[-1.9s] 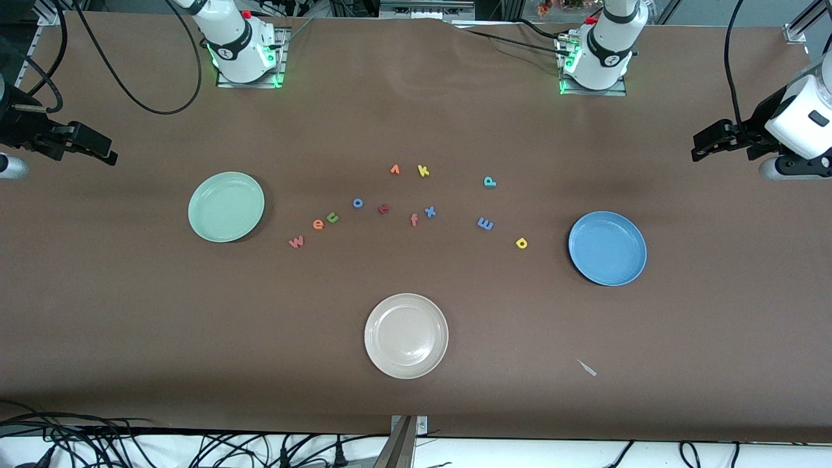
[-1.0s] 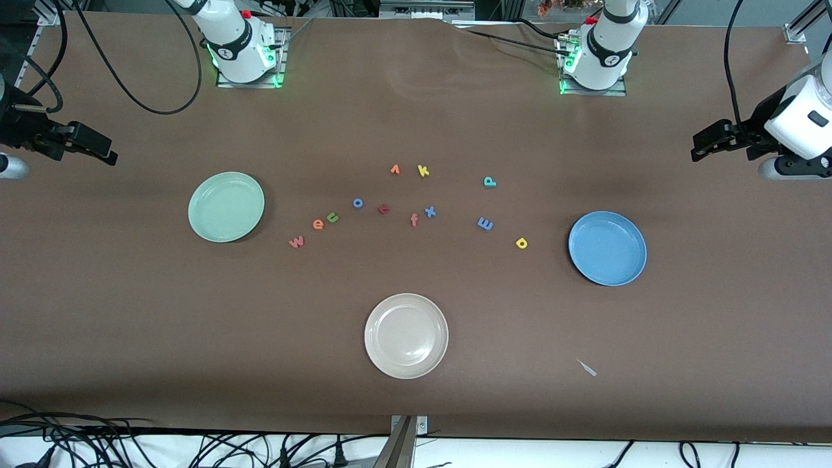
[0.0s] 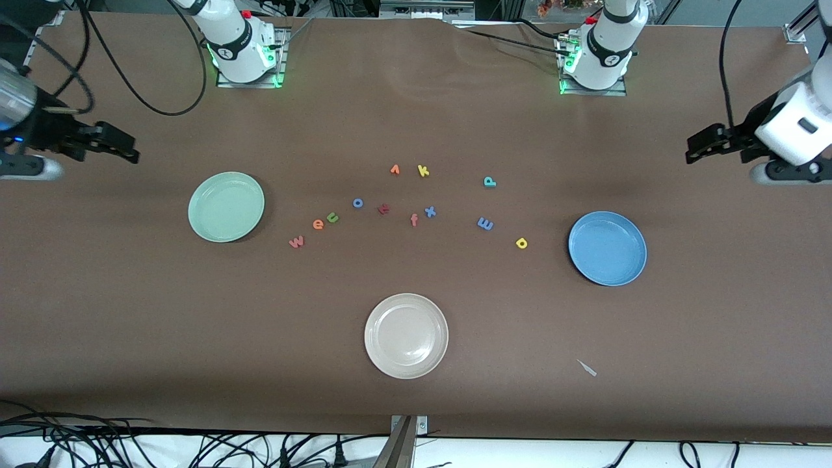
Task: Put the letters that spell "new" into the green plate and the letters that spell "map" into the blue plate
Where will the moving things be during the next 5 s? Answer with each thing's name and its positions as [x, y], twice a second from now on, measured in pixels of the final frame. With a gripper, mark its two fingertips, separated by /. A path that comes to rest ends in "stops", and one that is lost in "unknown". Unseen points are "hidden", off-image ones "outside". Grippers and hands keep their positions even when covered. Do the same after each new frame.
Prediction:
robot's left gripper: [689, 158]/[739, 158] [608, 203]/[651, 208] [534, 230]/[571, 240] [505, 241]/[538, 252] [506, 239]/[534, 250] [511, 239]/[533, 249] [512, 238]/[524, 244] [519, 242]/[529, 246] [580, 245]/[589, 252] [591, 242]/[606, 256] [525, 234]/[559, 238]
robot's right gripper: [84, 157]/[133, 159] [152, 200]/[198, 197] [219, 219]/[258, 229] [293, 210]/[318, 233] [319, 212]/[337, 238] [330, 214]/[342, 232] [329, 225]/[334, 232] [261, 222]/[269, 229] [225, 207]/[233, 212] [219, 202]/[244, 218] [267, 209]/[292, 229]

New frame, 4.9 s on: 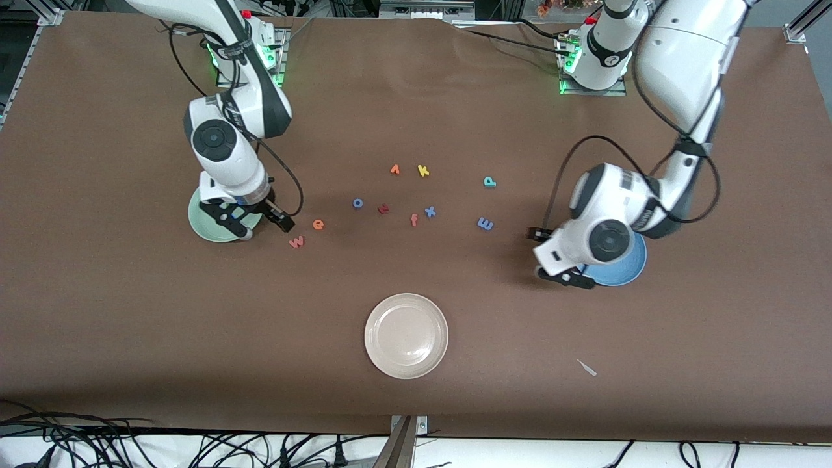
blue letter m: [485, 224] [485, 224] hidden hidden hidden hidden hidden hidden hidden hidden [607, 248]
robot's left gripper: [535, 235]/[570, 243] [489, 236]/[520, 223] [468, 229]/[491, 208] [475, 231]/[495, 209] [477, 235]/[491, 216] [480, 231]/[485, 224] [515, 230]/[524, 226] [572, 236]/[583, 237] [601, 240]/[617, 249] [567, 234]/[599, 248] [539, 218]/[573, 225]
robot's right gripper: [259, 209]/[285, 229] [297, 213]/[316, 237] [312, 220]/[325, 239] [317, 227]/[322, 235] [266, 213]/[274, 220] [239, 194]/[248, 200] [231, 193]/[256, 208] [242, 207]/[276, 213] [249, 221]/[284, 216] [251, 225]/[285, 232] [265, 219]/[292, 237]

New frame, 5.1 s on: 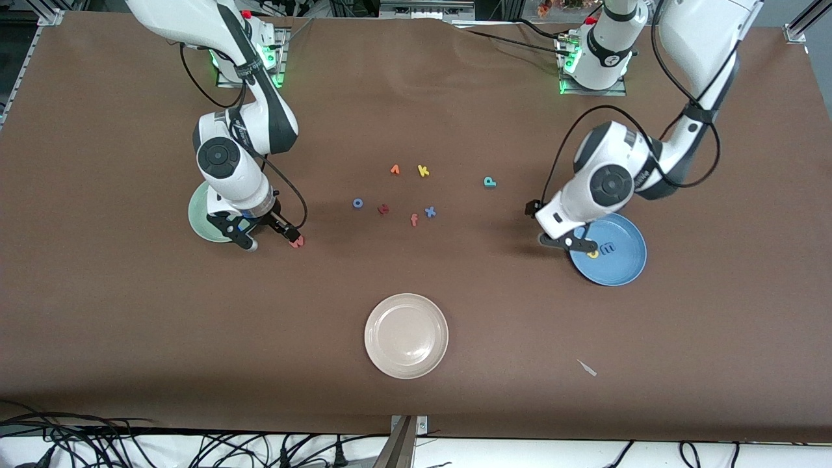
pink letter w: [296, 242] hidden hidden hidden hidden hidden hidden hidden hidden [208, 205] [208, 205]
robot's left gripper: [533, 213]/[567, 219] [492, 187]/[525, 187] [473, 174]/[504, 169] [474, 178]/[502, 173] [479, 179]/[493, 176] [482, 179]/[489, 178] [491, 184]/[499, 183] [536, 199]/[545, 200] [594, 227]/[603, 230] [603, 246]/[621, 255] [619, 241]/[654, 255]
robot's right gripper: [266, 219]/[292, 238] [282, 222]/[300, 243] [287, 231]/[299, 247] [291, 234]/[301, 247] [294, 238]/[299, 245] [290, 239]/[296, 245] [226, 204]/[234, 209] [203, 193]/[212, 196] [192, 199]/[216, 207] [156, 200]/[195, 207] [105, 192]/[151, 193]

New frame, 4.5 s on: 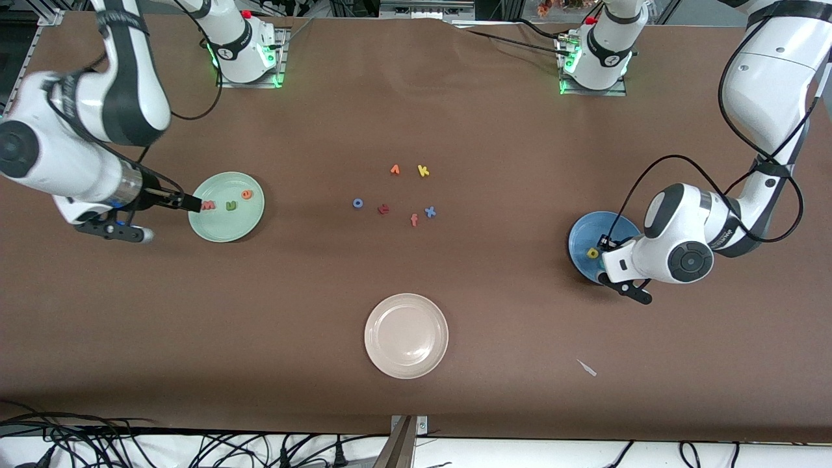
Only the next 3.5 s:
robot's left gripper: [604, 246]/[620, 254] [618, 241]/[652, 256] [635, 238]/[672, 252] [660, 234]/[699, 243] [706, 223]/[747, 222] [752, 197]/[798, 194] [743, 148]/[791, 149] [715, 144]/[766, 150]
robot's right gripper: [159, 200]/[197, 208] [110, 194]/[157, 194] [42, 143]/[95, 145] [57, 147]/[109, 148] stops

